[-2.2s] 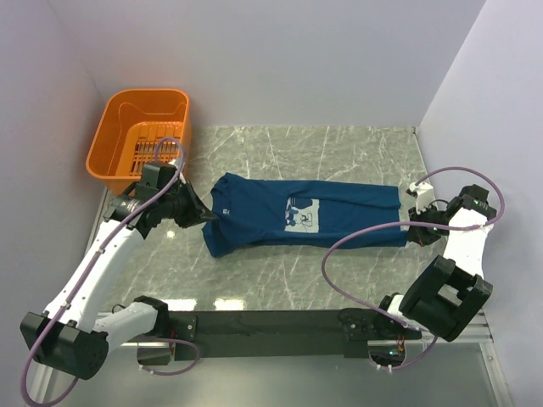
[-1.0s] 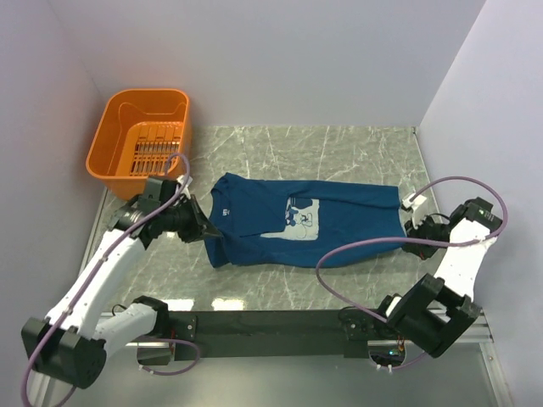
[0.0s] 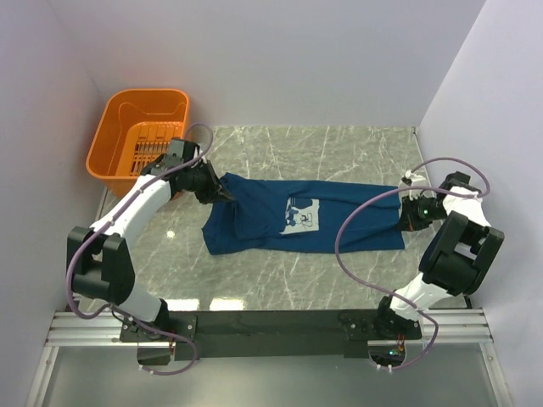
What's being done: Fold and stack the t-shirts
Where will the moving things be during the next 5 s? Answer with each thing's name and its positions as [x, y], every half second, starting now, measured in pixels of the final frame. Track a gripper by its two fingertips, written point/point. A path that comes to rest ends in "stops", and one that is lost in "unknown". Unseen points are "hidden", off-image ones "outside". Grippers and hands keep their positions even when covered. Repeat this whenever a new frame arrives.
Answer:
robot's left gripper: [233, 198]/[233, 198] [238, 188]/[238, 188] [239, 184]/[239, 184] [238, 184]/[238, 184] [243, 173]/[243, 173] [247, 169]/[247, 169] [247, 167]/[247, 167] [248, 169]/[248, 169] [244, 173]/[253, 166] [218, 182]/[234, 174] [204, 215]/[220, 207]
robot's right gripper: [396, 228]/[396, 228] [395, 226]/[395, 226] [394, 227]/[394, 227] [395, 224]/[395, 224] [396, 225]/[396, 225] [398, 225]/[398, 225] [398, 226]/[398, 226] [398, 226]/[398, 226] [398, 225]/[398, 225] [397, 224]/[397, 224] [398, 217]/[402, 217]

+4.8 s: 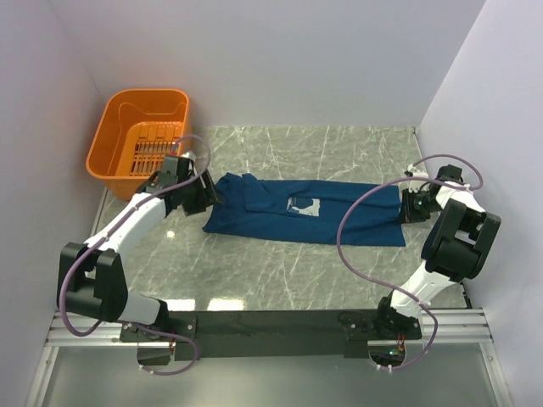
robot's left gripper: [206, 208]/[223, 201] [203, 214]/[219, 207] [206, 221]/[219, 216] [214, 223]/[215, 222] [217, 220]/[217, 220] [222, 216]/[222, 216] stops
robot's right gripper: [398, 222]/[398, 222] [398, 215]/[404, 214] [403, 223]/[410, 223] [404, 231]/[411, 231] [402, 226]/[409, 227] [394, 234]/[400, 234] [396, 233]/[404, 234] [396, 233]/[396, 233] [400, 237]/[400, 237] [397, 245]/[403, 245] [399, 240]/[402, 240]

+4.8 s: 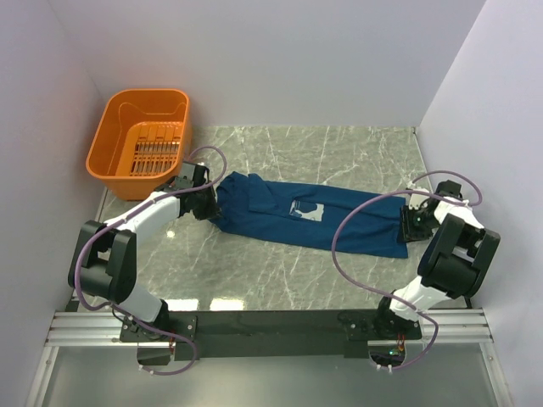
blue t-shirt with white print: [308, 215] [308, 215] [310, 218] [310, 221] [310, 221] [310, 221] [310, 221] [311, 222] [312, 222] [313, 223] [313, 227]
robot's left gripper: [221, 215]/[221, 215] [221, 215]/[221, 215] [221, 215]/[221, 215] [221, 214]/[221, 214] [221, 215]/[221, 215] [221, 215]/[221, 215] [220, 214]/[220, 214] [217, 212]/[217, 212] [212, 209]/[212, 209] [208, 205]/[208, 205] [207, 211]/[210, 210]
robot's right gripper: [398, 240]/[404, 240] [401, 239]/[401, 239] [404, 242]/[404, 242] [400, 251]/[403, 251] [396, 251]/[400, 250] [404, 244]/[404, 244] [402, 256]/[402, 256] [408, 262]/[408, 262] [410, 262]/[410, 262] [411, 265]/[411, 265] [404, 276]/[409, 275]

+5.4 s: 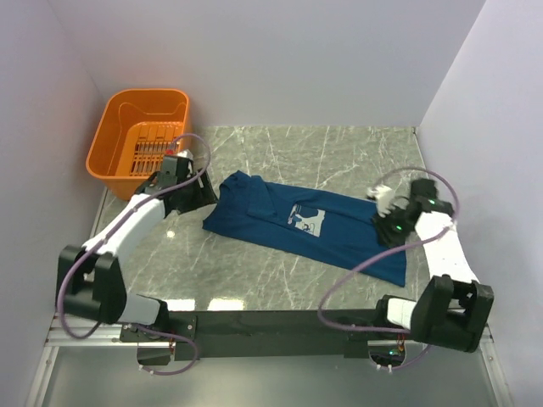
robot's left gripper: [197, 207]/[217, 200] [179, 197]/[204, 189] [160, 199]/[187, 189] [148, 200]/[174, 188] stops
robot's right gripper: [378, 243]/[385, 238] [272, 211]/[275, 202] [249, 215]/[253, 206] [249, 222]/[253, 214] [252, 219]/[252, 217] [249, 218]/[253, 210] [252, 217]/[255, 210] [254, 216]/[254, 215] [265, 197]/[265, 197] [286, 187]/[286, 187] [292, 193]/[292, 193]

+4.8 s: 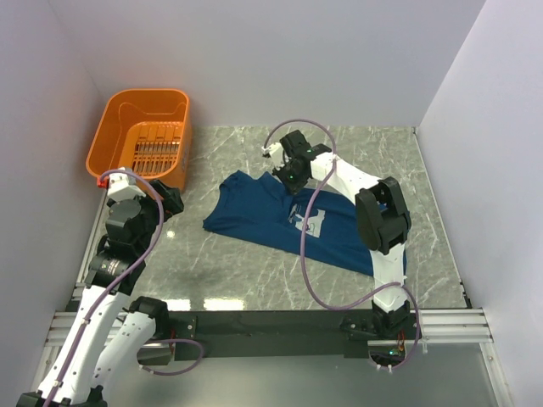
blue t-shirt with white print: [311, 226] [311, 226] [311, 226] [311, 226] [311, 226] [311, 226] [311, 226] [309, 225] [302, 217] [294, 207] [294, 206]
robot's left gripper: [151, 200]/[177, 188] [157, 199]/[183, 189] [187, 212]/[210, 205] [203, 209]/[221, 206] [220, 189]/[233, 188] [234, 174]/[243, 172] [237, 176]/[245, 175] [242, 173]/[242, 173] [236, 145]/[236, 145] [231, 139]/[243, 133] [191, 148]/[215, 147]
robot's right gripper: [290, 193]/[290, 193] [299, 194]/[300, 193] [306, 199]/[315, 190] [354, 228]/[361, 218] [371, 211]/[382, 206] [389, 202]/[400, 203] [391, 208]/[402, 209] [392, 204]/[403, 205] [392, 203]/[403, 204] [375, 213]/[383, 209] [347, 266]/[350, 255]

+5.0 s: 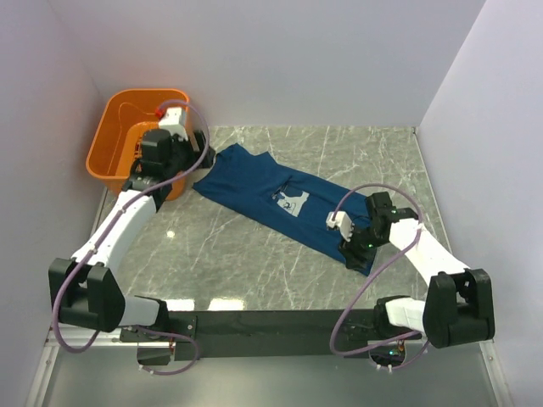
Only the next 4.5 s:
blue t-shirt with white print: [294, 206] [294, 206] [294, 206] [303, 212] [305, 213] [305, 213] [307, 214] stops
robot's left gripper: [191, 152]/[214, 151] [193, 180]/[214, 180] [194, 190]/[215, 191] [205, 188]/[223, 190] [214, 195]/[227, 196] [215, 197]/[218, 198] [212, 197]/[212, 197] [209, 208]/[209, 208] [207, 213]/[207, 213] [205, 227]/[205, 227]
robot's right gripper: [347, 267]/[350, 255] [352, 268]/[357, 257] [358, 259]/[358, 259] [380, 266]/[380, 266] [381, 266]/[381, 266] [381, 266]/[381, 266] [384, 263]/[384, 263] stops

